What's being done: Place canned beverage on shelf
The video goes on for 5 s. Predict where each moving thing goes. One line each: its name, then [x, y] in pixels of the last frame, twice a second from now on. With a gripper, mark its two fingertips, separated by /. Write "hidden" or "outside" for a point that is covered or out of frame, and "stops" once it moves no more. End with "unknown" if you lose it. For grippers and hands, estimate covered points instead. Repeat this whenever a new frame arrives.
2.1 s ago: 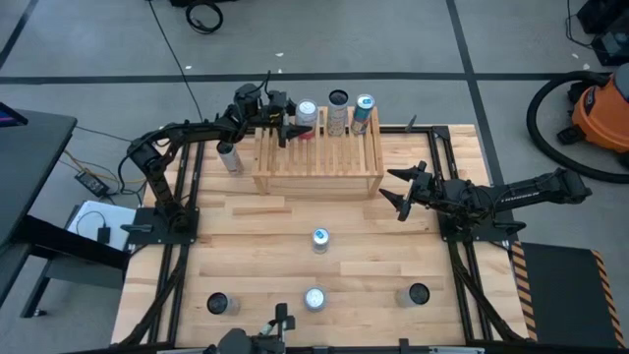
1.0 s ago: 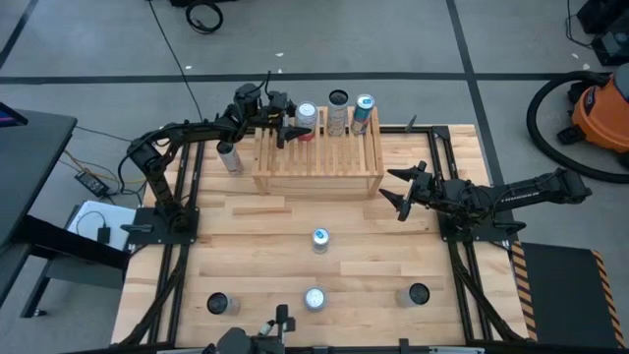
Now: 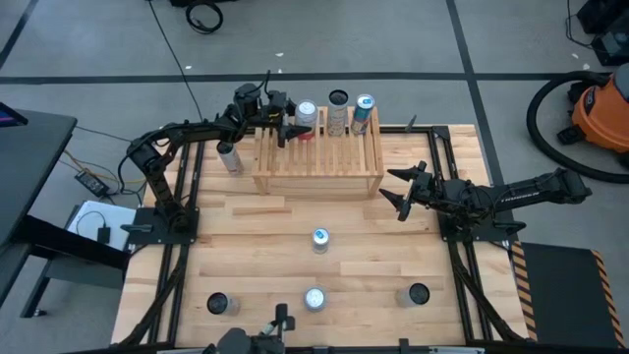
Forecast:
robot's left gripper: [311, 113]/[312, 128] [312, 114]/[312, 130] [311, 110]/[311, 128] [311, 108]/[311, 126] [311, 103]/[311, 121] [312, 92]/[311, 113] [291, 94]/[294, 116] [271, 106]/[278, 131] [260, 112]/[269, 134] [247, 123]/[258, 144] [232, 120]/[248, 138]

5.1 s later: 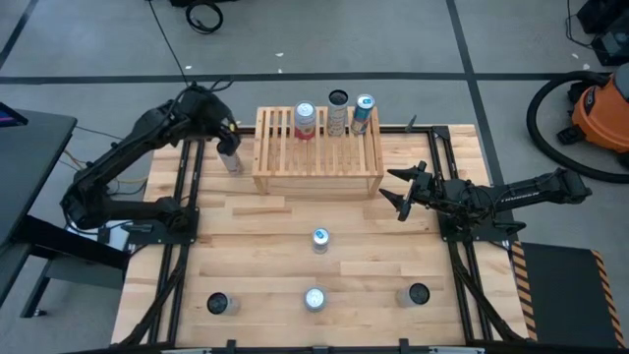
slim silver can with black lid: [230, 157] [230, 157] [229, 157] [229, 157] [229, 157] [229, 157] [229, 154] [230, 150] [231, 138] [233, 122] [237, 110]
robot's left gripper: [223, 120]/[241, 137] [214, 126]/[235, 138] [214, 135]/[236, 146] [215, 141]/[236, 152] [219, 143]/[240, 153] [217, 144]/[238, 155] [221, 148]/[236, 158] [222, 140]/[233, 150] [220, 131]/[229, 143] [215, 104]/[225, 117] [225, 98]/[234, 113]

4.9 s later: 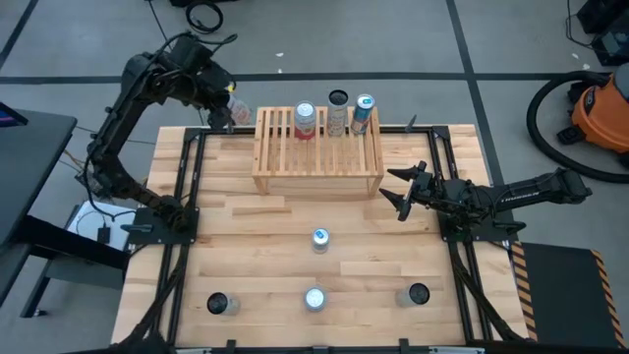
slim silver can with black lid: [235, 108] [248, 116] [260, 124] [263, 125] [265, 127] [268, 124] [271, 121] stops
robot's left gripper: [221, 97]/[230, 112] [241, 107]/[246, 123] [251, 111]/[254, 128] [254, 111]/[256, 129] [255, 112]/[257, 130] [261, 112]/[262, 129] [262, 108]/[263, 125] [263, 106]/[264, 124] [262, 103]/[264, 122] [264, 109]/[265, 127] [263, 108]/[266, 127]

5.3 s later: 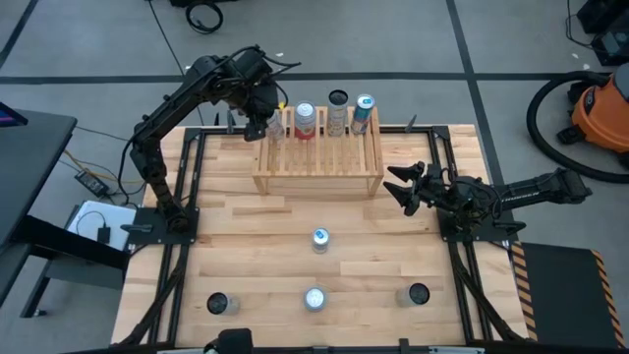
robot's left gripper: [264, 108]/[266, 127] [267, 107]/[271, 125] [266, 100]/[270, 121] [265, 102]/[269, 123] [258, 100]/[263, 121] [249, 101]/[256, 124] [241, 109]/[249, 132] [236, 110]/[244, 133] stops
robot's right gripper: [383, 181]/[387, 168] [383, 181]/[387, 168] [383, 181]/[387, 168] [383, 181]/[387, 168] [383, 181]/[387, 168] [390, 174]/[393, 160] [400, 175]/[398, 153] [393, 175]/[393, 144] [387, 155]/[391, 120] [331, 134]/[336, 102] [304, 110]/[308, 80]

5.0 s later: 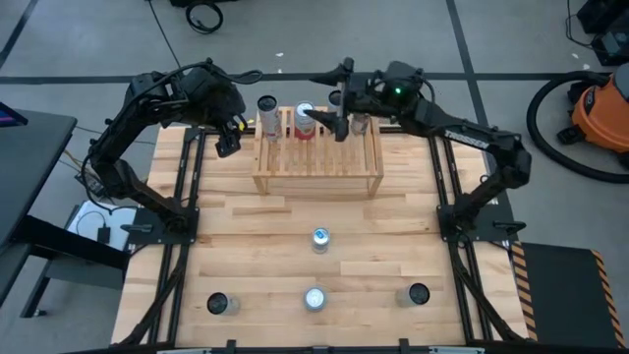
robot's right gripper: [304, 110]/[308, 80] [287, 113]/[289, 82] [277, 117]/[280, 90] [260, 116]/[267, 91] [264, 112]/[272, 89] [264, 117]/[272, 95] [265, 119]/[272, 98] [265, 117]/[271, 99] [264, 117]/[270, 101] [264, 114]/[273, 100] [265, 115]/[276, 101]

